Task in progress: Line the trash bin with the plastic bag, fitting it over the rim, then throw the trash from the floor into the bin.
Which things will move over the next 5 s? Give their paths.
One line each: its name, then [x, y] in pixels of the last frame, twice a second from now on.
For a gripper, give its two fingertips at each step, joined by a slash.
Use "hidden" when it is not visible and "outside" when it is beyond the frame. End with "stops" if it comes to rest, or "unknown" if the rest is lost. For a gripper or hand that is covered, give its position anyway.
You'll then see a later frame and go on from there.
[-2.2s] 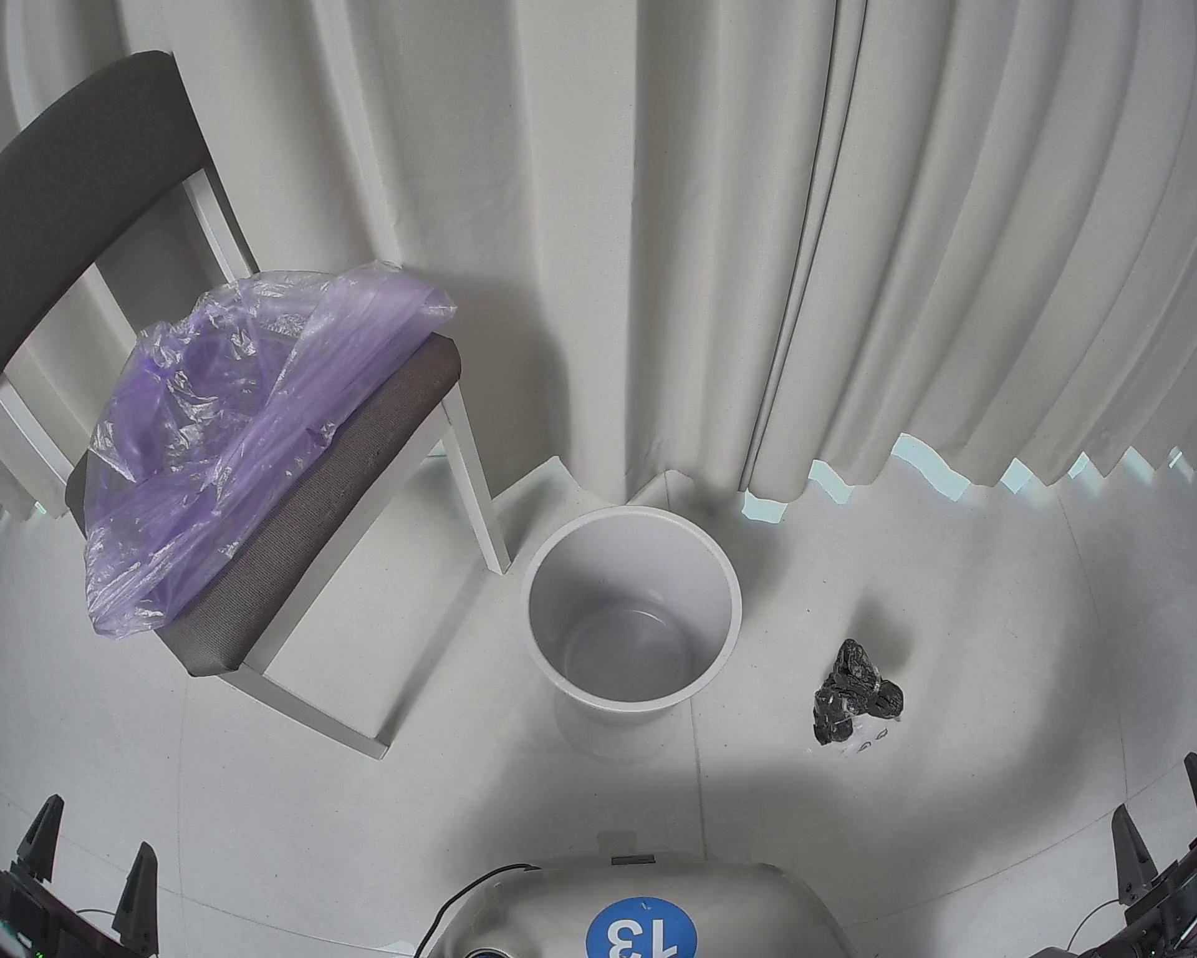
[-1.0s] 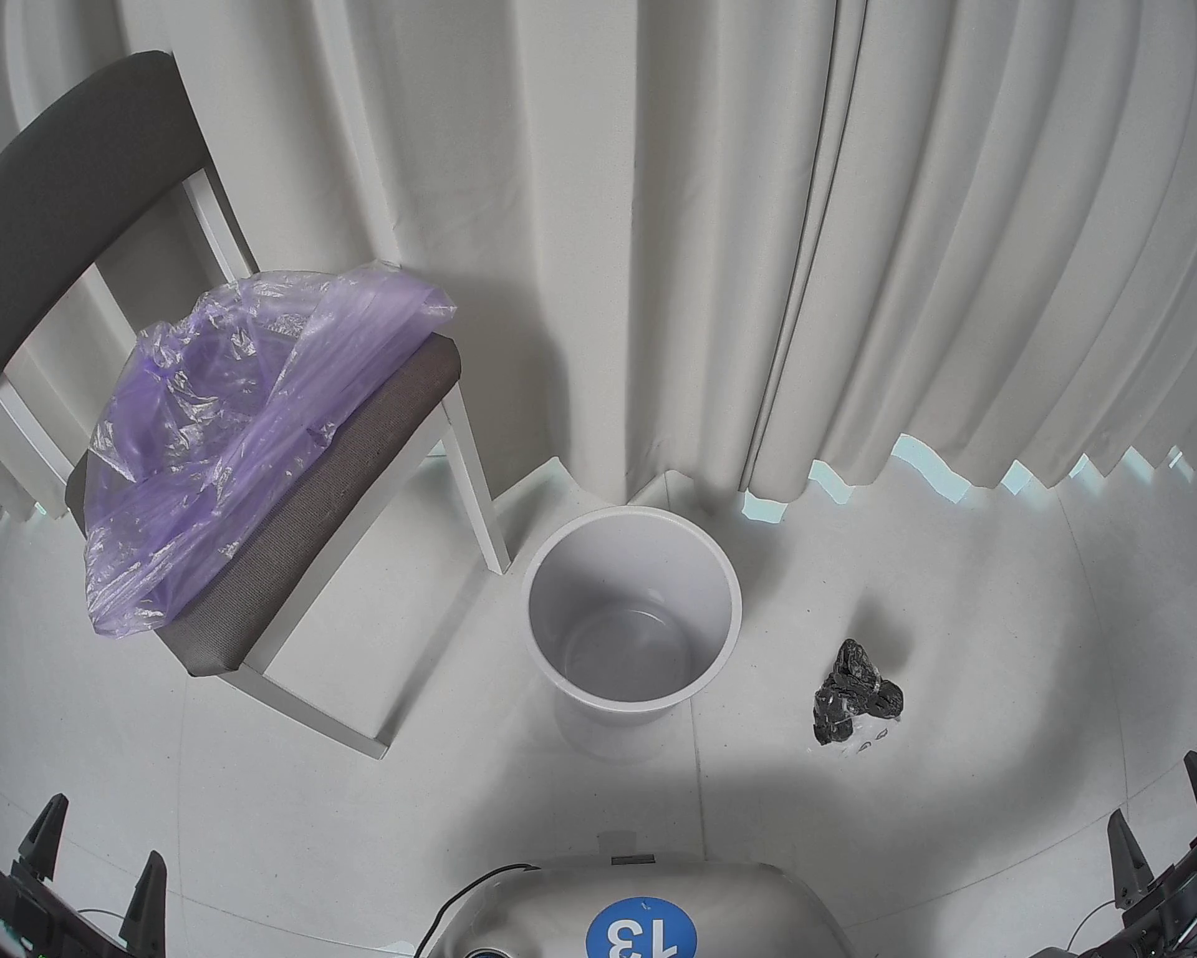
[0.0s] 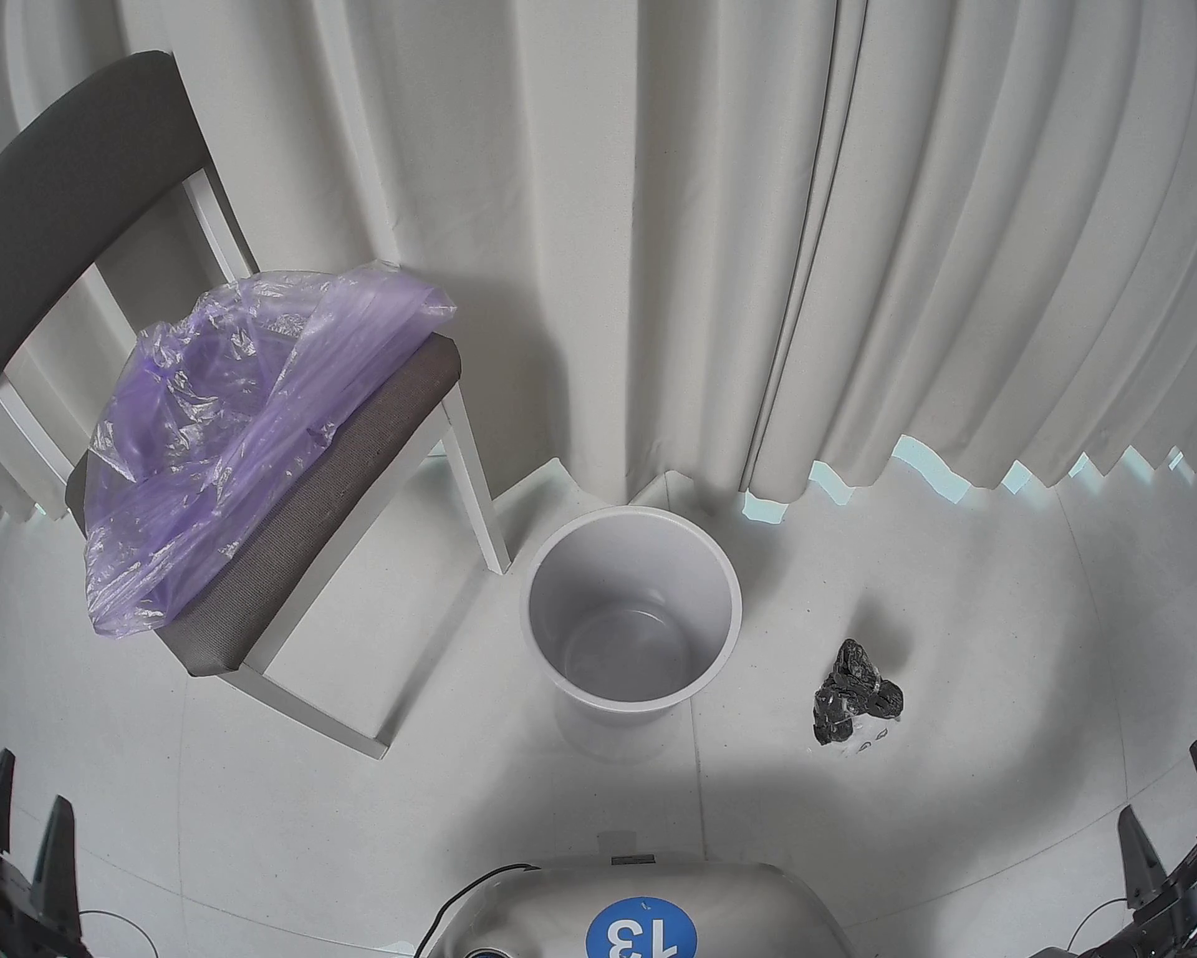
robot's left gripper: [9, 752]/[65, 803] outside/[53, 696] [19, 597]/[109, 656] [56, 558]/[142, 612] [78, 544]/[161, 599] [69, 516]/[148, 575] [58, 492]/[137, 551] [54, 476]/[133, 536] [42, 445]/[119, 505] [30, 416]/[108, 473] [28, 414]/[107, 472]
robot's right gripper: [1141, 800]/outside outside [1102, 459]/[1160, 456] [1083, 465]/[1141, 458] [1087, 463]/[1145, 459] [1096, 449]/[1152, 449] [1099, 438]/[1153, 439] stops

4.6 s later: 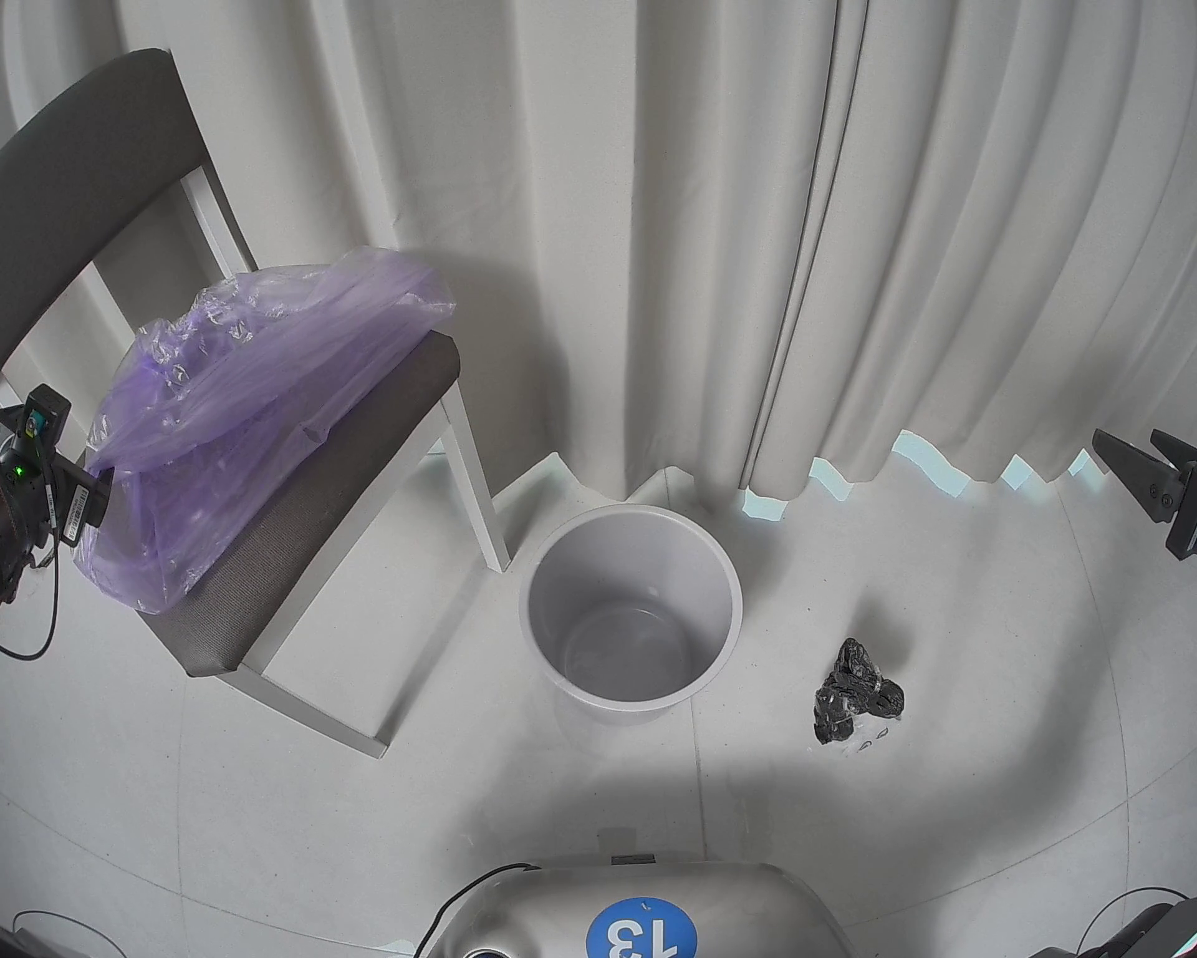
purple plastic bag: [243, 410] [241, 407] [238, 403] [230, 400] [225, 395] [229, 385] [239, 363] [249, 340] [261, 346] [258, 366] [246, 395]
robot's left gripper: [29, 415]/[107, 473] [28, 416]/[106, 474] [61, 444]/[69, 450] [56, 433]/[60, 436] [58, 407]/[62, 410] [69, 390]/[74, 392] [77, 307]/[81, 309] [99, 236]/[104, 237] [72, 191]/[77, 192] [61, 179]/[66, 179] [69, 178]/[74, 178]
robot's right gripper: [1102, 436]/[1156, 438] [1103, 435]/[1157, 437] [1102, 437]/[1156, 438] [1100, 435]/[1154, 437] [1080, 323]/[1139, 355] [1021, 428]/[1096, 424] [983, 436]/[1064, 382] [877, 470]/[962, 411] [713, 562]/[827, 480] [589, 713]/[703, 614] [490, 708]/[612, 645]

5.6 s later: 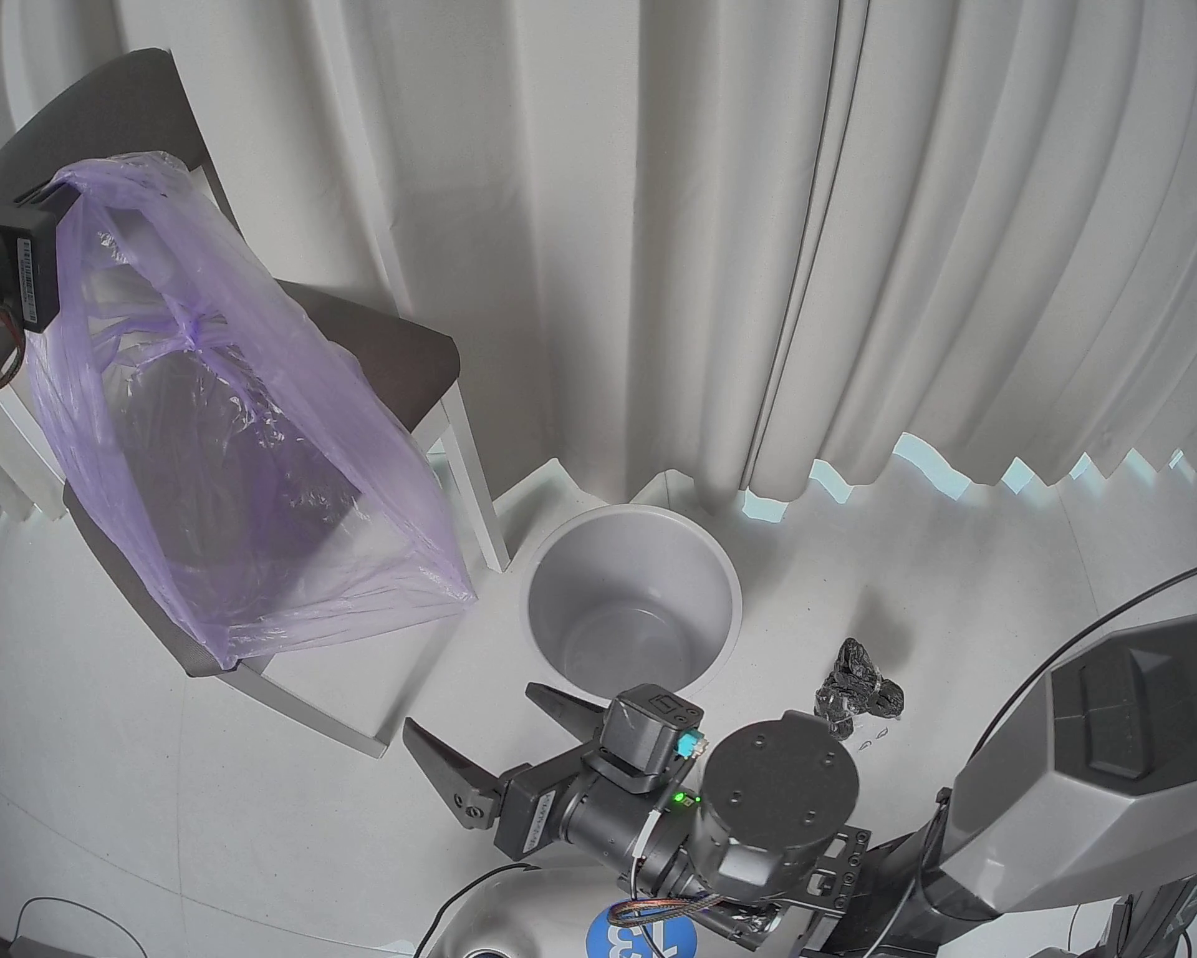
purple plastic bag: [232, 430] [233, 430] [235, 430] [237, 431] [239, 432] [241, 431] [247, 423] [262, 412] [354, 426] [455, 449] [506, 500]
robot's left gripper: [83, 178]/[88, 179] [87, 176]/[92, 177] [90, 176]/[95, 177] [93, 178]/[98, 179] [100, 179]/[105, 180] [104, 176]/[109, 177] [105, 176]/[110, 177] [106, 183]/[112, 185] [149, 221]/[154, 223] [205, 271]/[211, 275] [227, 341]/[233, 346]
robot's right gripper: [403, 726]/[522, 696] [384, 625]/[491, 659] [357, 594]/[456, 636] [354, 563]/[448, 610] [362, 552]/[453, 600] [358, 538]/[447, 588] [410, 563]/[414, 565] [434, 540]/[438, 543] [546, 496]/[551, 497] [684, 490]/[689, 489] [743, 499]/[747, 498]

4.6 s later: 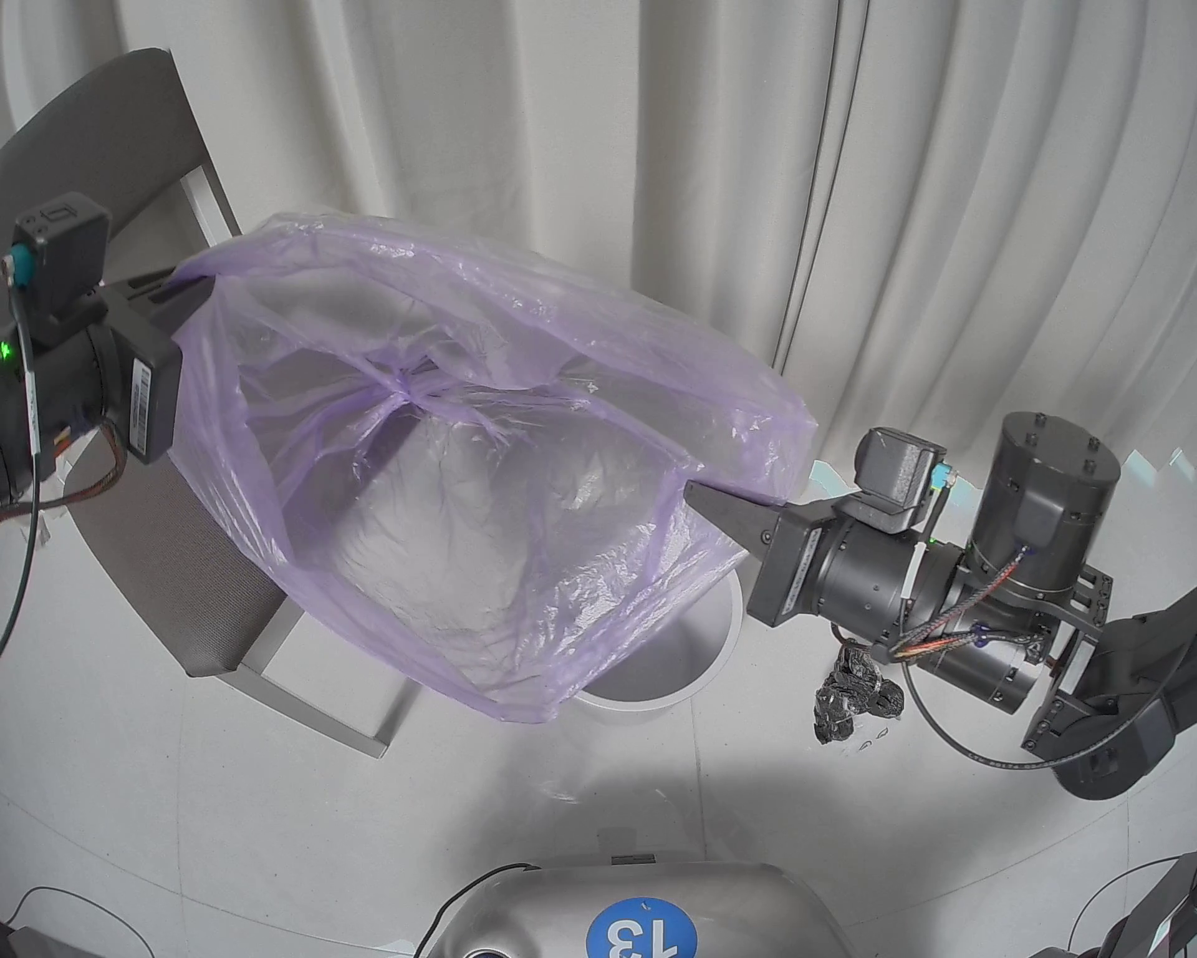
purple plastic bag: [475, 455] [514, 511] [591, 546] [655, 591] [700, 613] [713, 603] [694, 598] [675, 609] [667, 580] [666, 552] [670, 559]
robot's left gripper: [210, 294]/[216, 298] [239, 346]/[245, 351] [347, 371]/[353, 375] [423, 482]/[430, 486] [493, 516]/[500, 518] [526, 531]/[531, 532] [503, 546]/[508, 546] [507, 545]/[513, 546] [511, 524]/[516, 523] [510, 513]/[515, 511] [525, 535]/[529, 534]
robot's right gripper: [696, 489]/[701, 489] [753, 506]/[758, 505] [815, 545]/[819, 543] [881, 615]/[884, 612] [899, 629]/[902, 625] [852, 551]/[856, 549] [809, 546]/[812, 545] [784, 552]/[788, 551] [779, 501]/[782, 502] [795, 480]/[798, 482] [824, 459]/[827, 460]

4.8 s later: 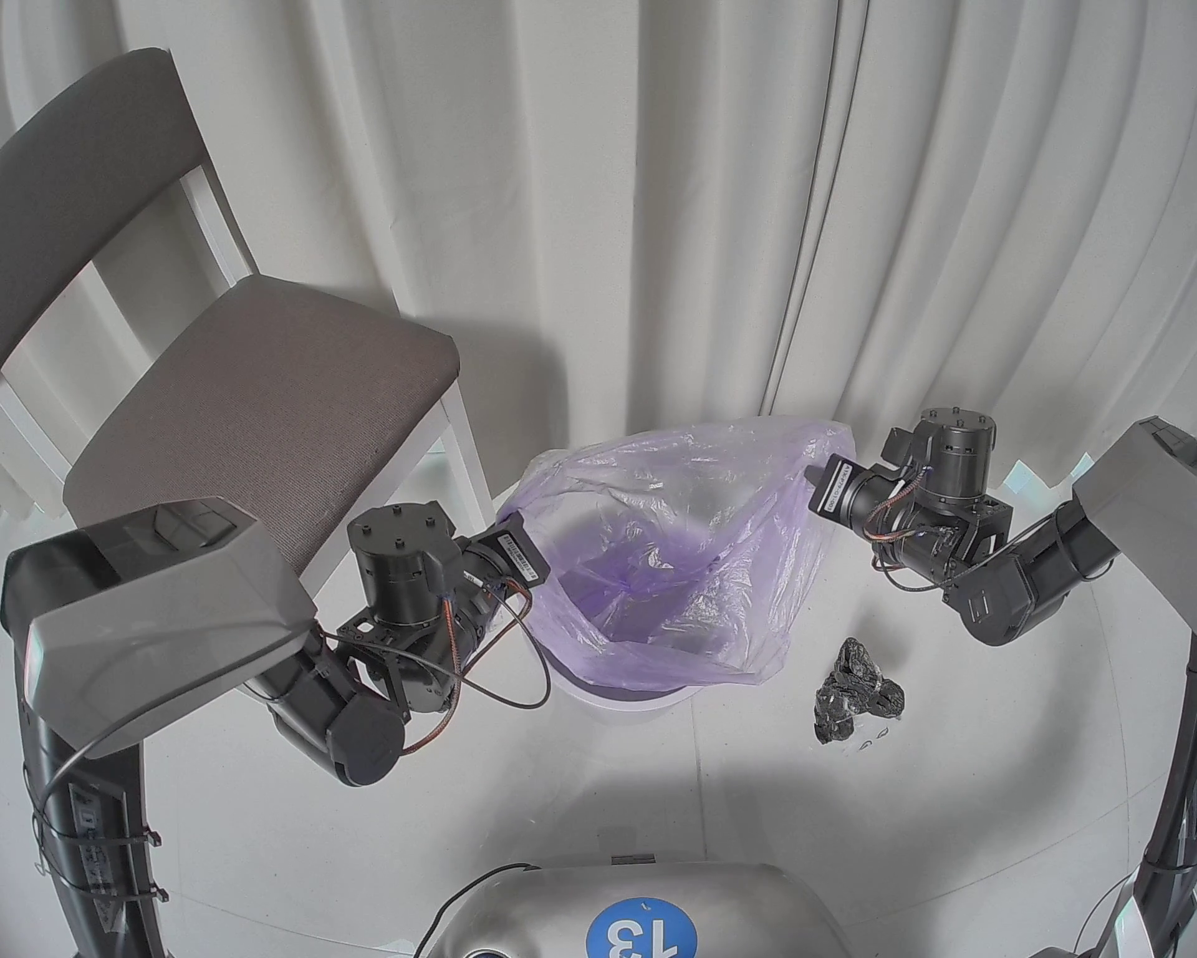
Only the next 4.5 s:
purple plastic bag: [670, 556] [671, 563] [673, 570] [668, 579] [656, 613] [652, 634] [652, 625] [637, 609] stops
robot's left gripper: [519, 526]/[523, 524] [527, 550]/[531, 548] [519, 555]/[523, 553] [498, 555]/[502, 554] [477, 612]/[481, 612] [472, 624]/[477, 624] [488, 592]/[492, 592] [478, 572]/[482, 572] [466, 574]/[470, 573] [484, 575]/[489, 575]
robot's right gripper: [813, 467]/[816, 468] [821, 466]/[824, 468] [795, 487]/[799, 488] [782, 509]/[785, 510] [793, 584]/[797, 583] [807, 618]/[811, 617] [787, 582]/[791, 582] [761, 551]/[765, 551] [735, 573]/[739, 573] [763, 582]/[766, 582]

